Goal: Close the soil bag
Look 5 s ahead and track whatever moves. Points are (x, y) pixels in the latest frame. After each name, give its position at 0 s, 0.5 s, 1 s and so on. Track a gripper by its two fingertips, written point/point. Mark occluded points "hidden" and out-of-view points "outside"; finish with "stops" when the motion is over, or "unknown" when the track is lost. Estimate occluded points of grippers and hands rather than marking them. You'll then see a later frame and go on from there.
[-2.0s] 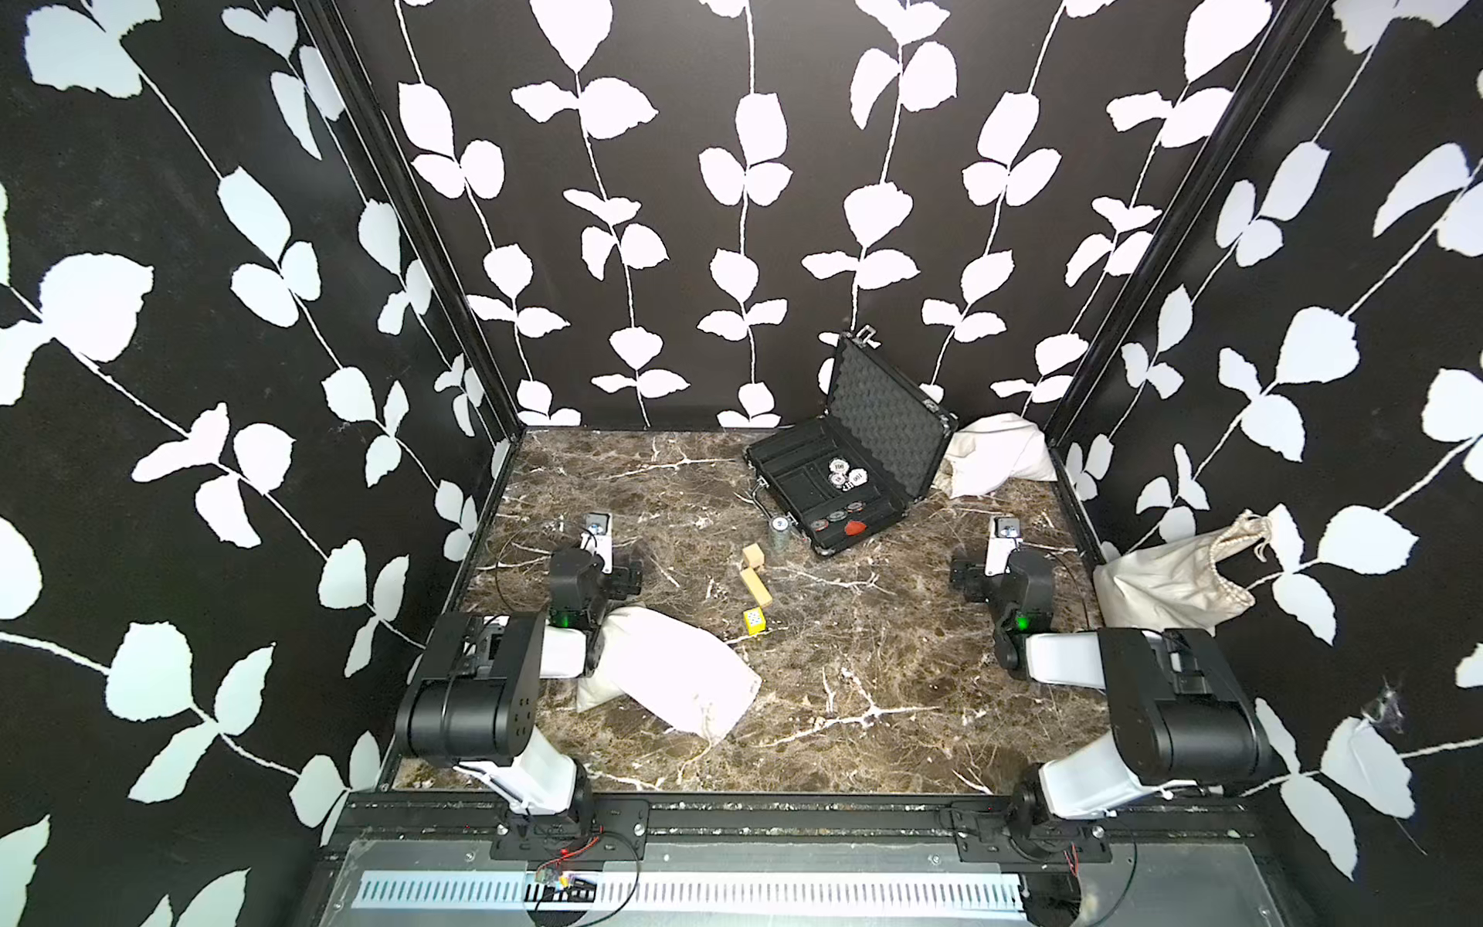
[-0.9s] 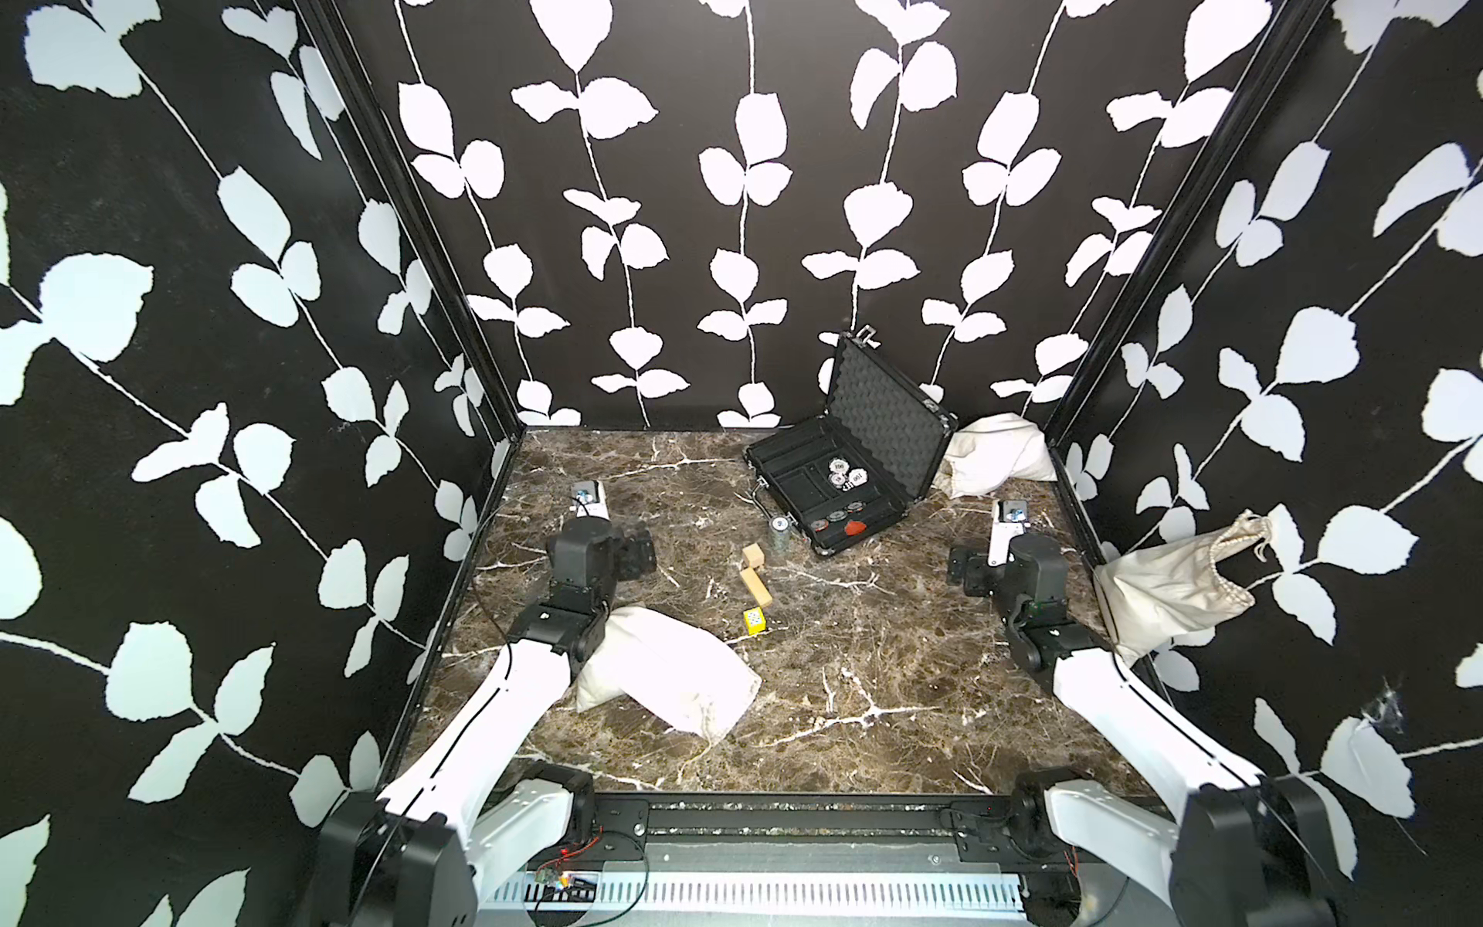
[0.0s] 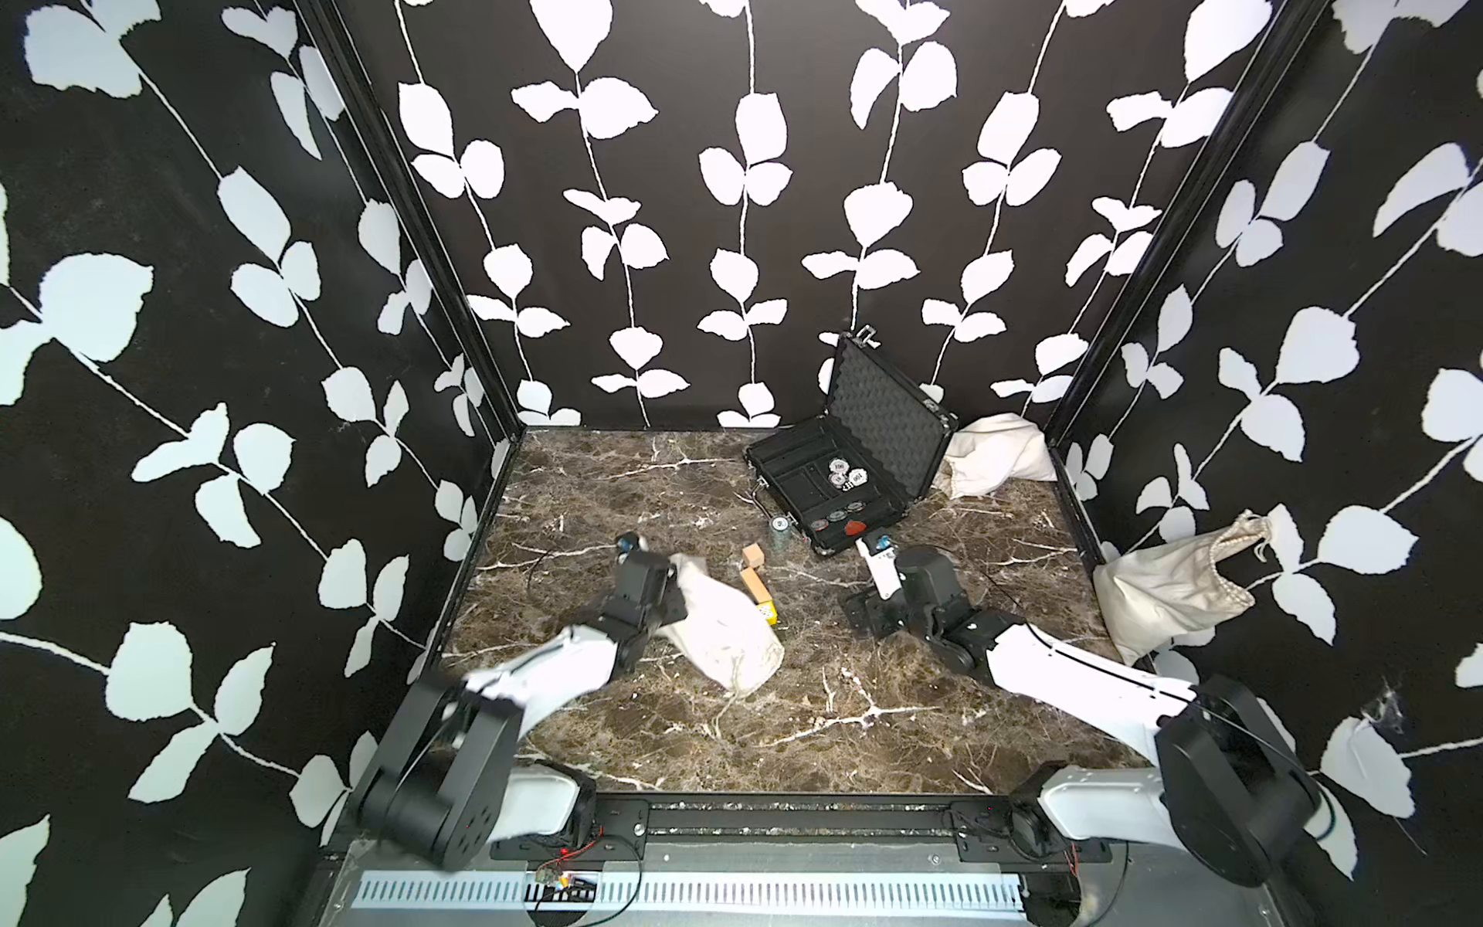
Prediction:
cream drawstring bag: (721, 626) (737, 586) (734, 583) (728, 575) (728, 571) (737, 556) (735, 577) (733, 569) (737, 559) (721, 578) (716, 587)
small yellow cube: (769, 616) (793, 600) hidden hidden hidden (795, 598) stops
robot's left gripper: (659, 598)/(675, 592) (684, 551)/(713, 548) (694, 632)/(735, 642) (720, 657)/(751, 674) (744, 660)/(745, 661) (752, 543)/(753, 543) (772, 497)/(773, 497) (751, 491)/(751, 491) (696, 498)/(697, 499) (712, 457)/(713, 457) (714, 454)/(715, 454)
robot's right gripper: (841, 600)/(887, 572) (787, 631)/(824, 594) (792, 618)/(792, 618) (792, 598)/(792, 598) (803, 580)/(803, 580) (821, 543)/(842, 531) (760, 524)/(785, 493) (743, 492)/(750, 484) (756, 526)/(765, 516) (701, 497)/(726, 463) (693, 490)/(712, 468)

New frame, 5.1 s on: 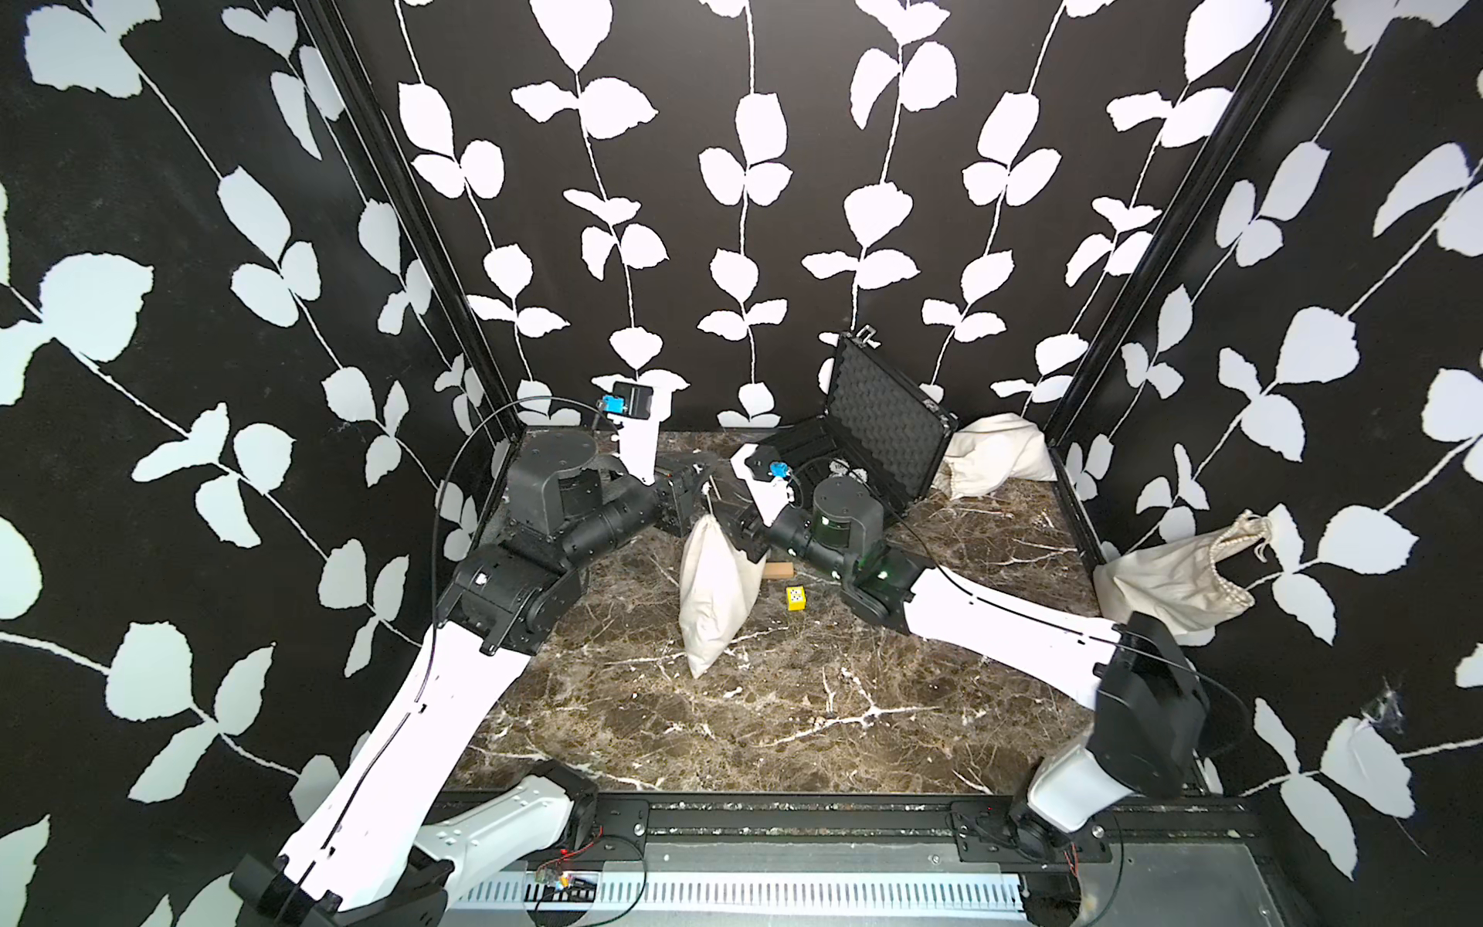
cream drawstring bag: (716, 589) (722, 584) (728, 579) (754, 580) (803, 580) (793, 572) (797, 563) (748, 568) (742, 572) (747, 573) (755, 577)
small yellow cube: (795, 598) (795, 598) (795, 598) (795, 598) hidden (760, 598) (760, 598) (714, 593) (693, 589) stops
robot's left gripper: (715, 458)/(715, 459) (718, 453)/(718, 453) (698, 463)/(699, 463) (669, 470)/(669, 470) (674, 485)/(675, 485) (654, 469)/(655, 469) (618, 454)/(619, 454) (621, 425)/(622, 425) (625, 421)/(626, 421) (629, 440)/(629, 440) (627, 448)/(628, 447)
robot's right gripper: (702, 499)/(723, 475) (696, 507)/(725, 470) (729, 475)/(734, 471) (764, 484)/(775, 476) (761, 505)/(767, 501) (781, 499)/(790, 493) (796, 526)/(804, 520) (705, 511)/(734, 471) (663, 480)/(677, 461) (705, 476)/(707, 473) (732, 488)/(735, 484)

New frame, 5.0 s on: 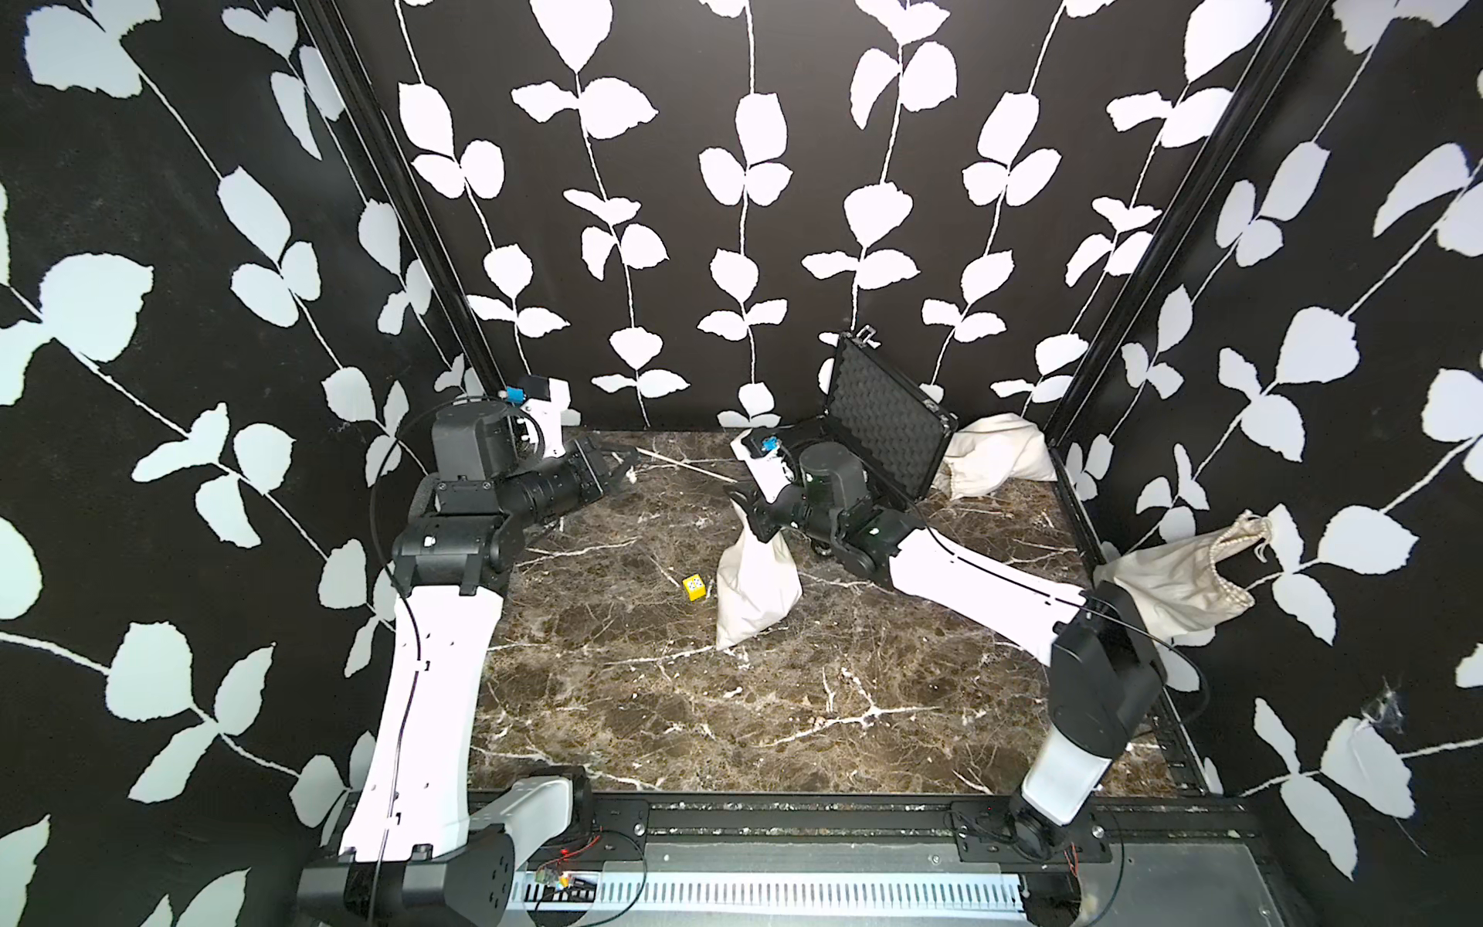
cream drawstring bag: (755, 577) (751, 575) (702, 559) (700, 557) (706, 558) (706, 558) (700, 550) stops
cream drawstring bag: (994, 454) (994, 454) (994, 454) (993, 455) (990, 456) (976, 494) (957, 553) (933, 573) stops
robot's left gripper: (628, 450)/(628, 449) (596, 448)/(597, 448) (532, 396)/(533, 395) (526, 473)/(575, 460) (570, 459)/(635, 453) (629, 462)/(689, 465) (807, 567)/(850, 592) (845, 585)/(886, 608) (838, 605)/(870, 621) (863, 606)/(877, 615) (856, 606)/(856, 606)
robot's right gripper: (731, 490)/(734, 486) (733, 508)/(744, 497) (862, 510)/(911, 491) (963, 500)/(1014, 515) (953, 464)/(977, 477) (1002, 510)/(1002, 510) (968, 571)/(968, 571) (922, 590)/(922, 590) (927, 586)/(927, 586) (927, 583)/(927, 583) (935, 557)/(935, 557)

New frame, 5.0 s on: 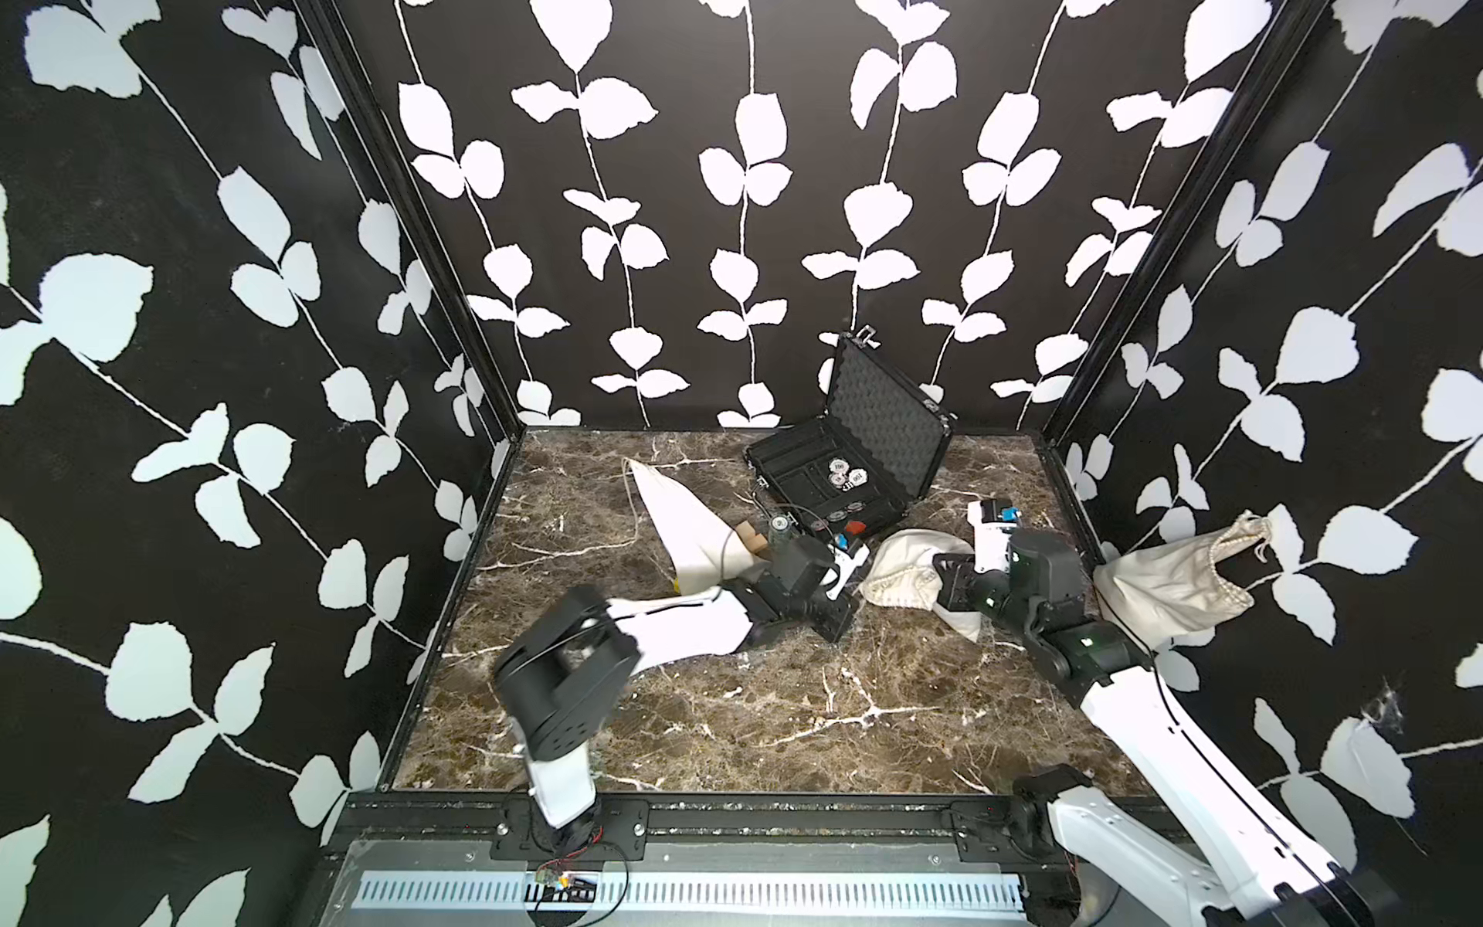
cream drawstring bag: (922, 577) (853, 554) (810, 565) (814, 573) (808, 564) (794, 561) (799, 563) (818, 567) (840, 562) (857, 540) (818, 558)
robot's left gripper: (856, 606)/(856, 606) (844, 484)/(845, 484) (824, 465)/(825, 465) (824, 460)/(825, 460) (755, 450)/(756, 450) (748, 404)/(749, 404) (746, 404)/(747, 404) (692, 425)/(692, 425) (686, 437)/(686, 437) (659, 424)/(659, 424) (682, 443)/(682, 443)
robot's right gripper: (935, 557)/(935, 557) (906, 503)/(928, 498) (846, 508)/(885, 481) (813, 494)/(832, 479) (839, 498)/(847, 492) (768, 485)/(801, 457) (756, 449)/(767, 442) (823, 473)/(829, 469) (824, 488)/(833, 482) (866, 472)/(868, 470) (839, 515)/(854, 503)

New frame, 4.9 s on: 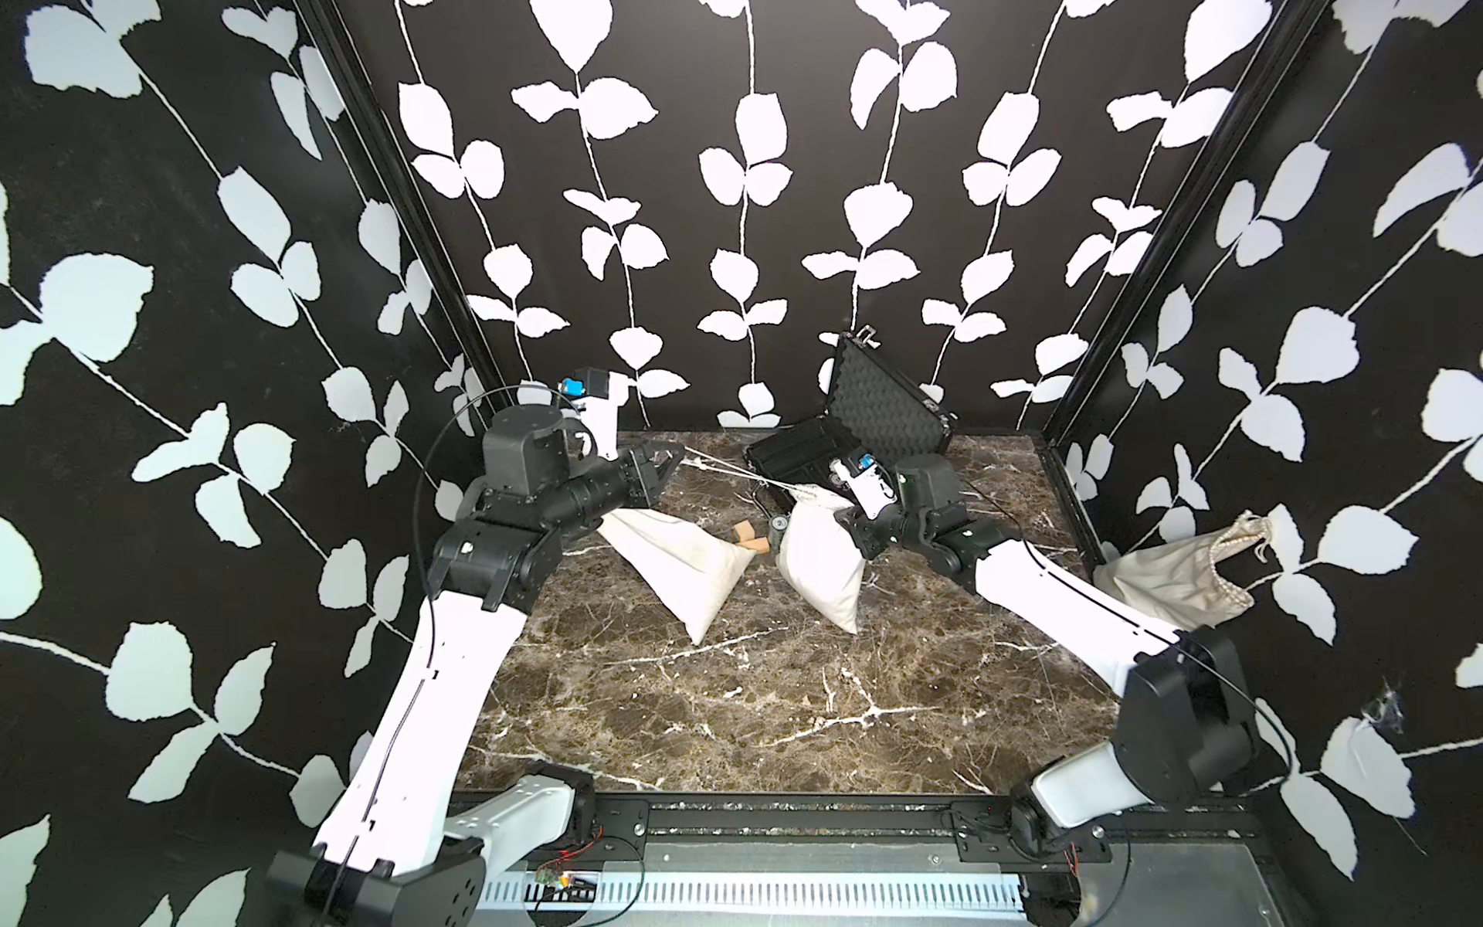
cream drawstring bag: (820, 556) (803, 569) (790, 583) (798, 578) (812, 573) (823, 577) (841, 569) (785, 571) (733, 575) stops
robot's left gripper: (680, 449)/(680, 449) (706, 414)/(707, 414) (706, 401)/(706, 401) (698, 394)/(699, 394) (684, 428)/(684, 428) (689, 441)/(690, 441) (674, 430)/(674, 429) (645, 474)/(646, 474) (524, 477)/(525, 477) (532, 509)/(583, 487) (628, 481)/(690, 477)
robot's right gripper: (837, 514)/(848, 506) (786, 505)/(827, 474) (721, 499)/(762, 458) (735, 485)/(740, 480) (805, 486)/(809, 483) (826, 490)/(830, 486) (835, 475)/(840, 470) (795, 516)/(798, 512) (840, 537)/(865, 513) (989, 564)/(1053, 552) (1136, 533)/(1217, 542)

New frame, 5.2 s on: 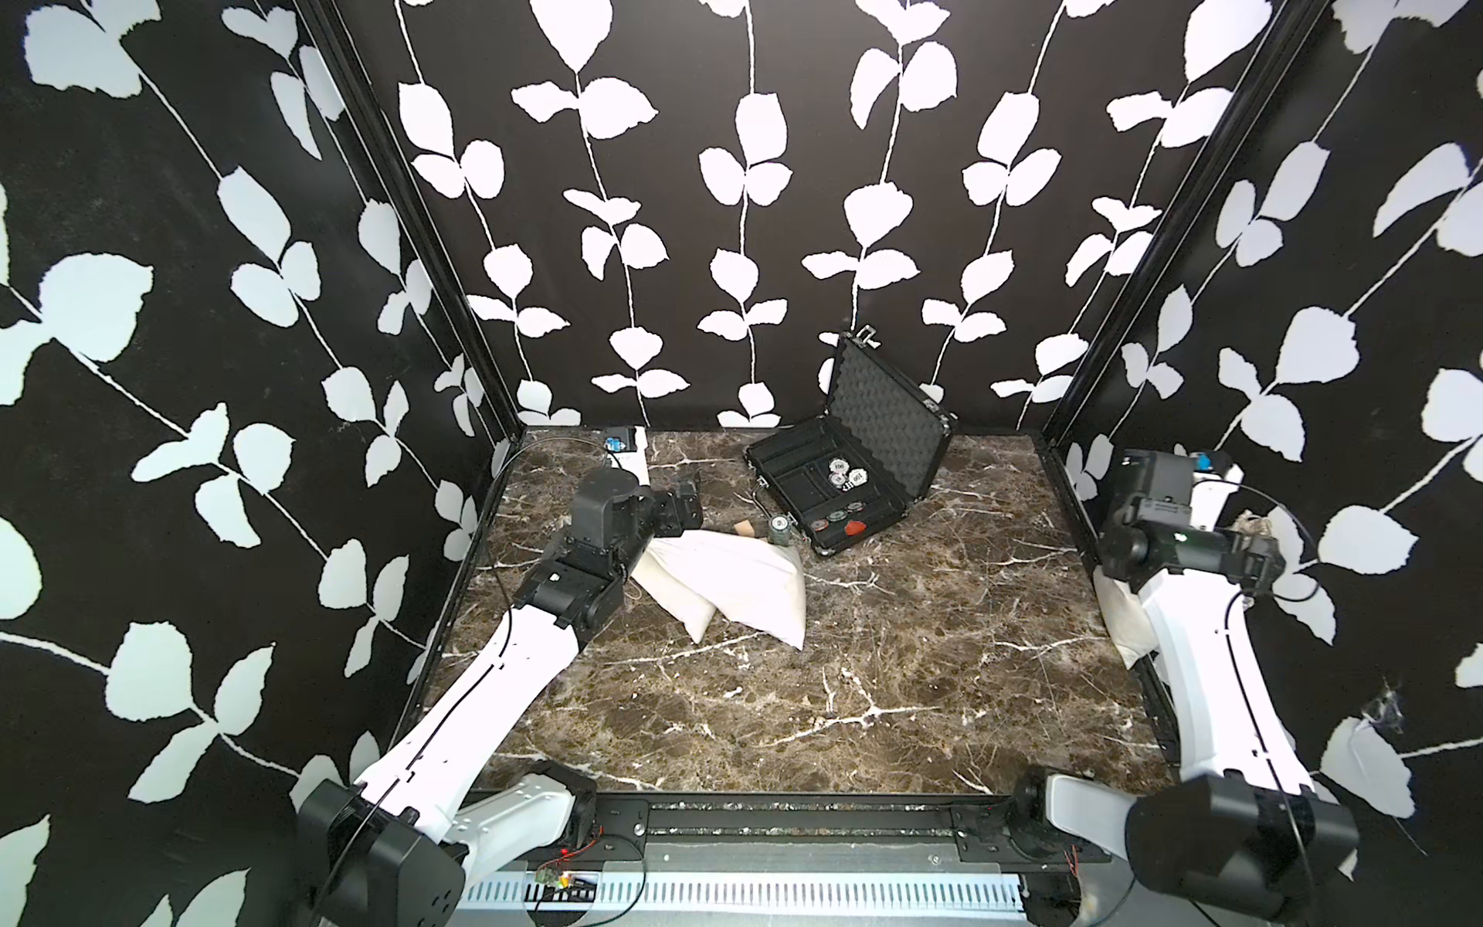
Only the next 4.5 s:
cream drawstring bag: (1172, 586) (1161, 590) (1053, 579) (915, 558) (877, 549) (862, 580) (863, 577) (859, 571) stops
robot's left gripper: (635, 479)/(696, 477) (638, 479)/(699, 478) (654, 479)/(713, 483) (683, 478)/(738, 486) (711, 479)/(760, 493) (777, 506)/(809, 538) (817, 529)/(826, 546) (803, 511)/(803, 512) (802, 489)/(802, 490) (804, 488)/(805, 489)
robot's right gripper: (1192, 544)/(1277, 560) (1187, 552)/(1224, 560) (1103, 519)/(1104, 519) (926, 505)/(927, 505) (870, 520)/(870, 520) (854, 551)/(854, 550) (853, 547)/(853, 546) (868, 540)/(877, 511) (815, 524)/(830, 499) (802, 495)/(807, 489)

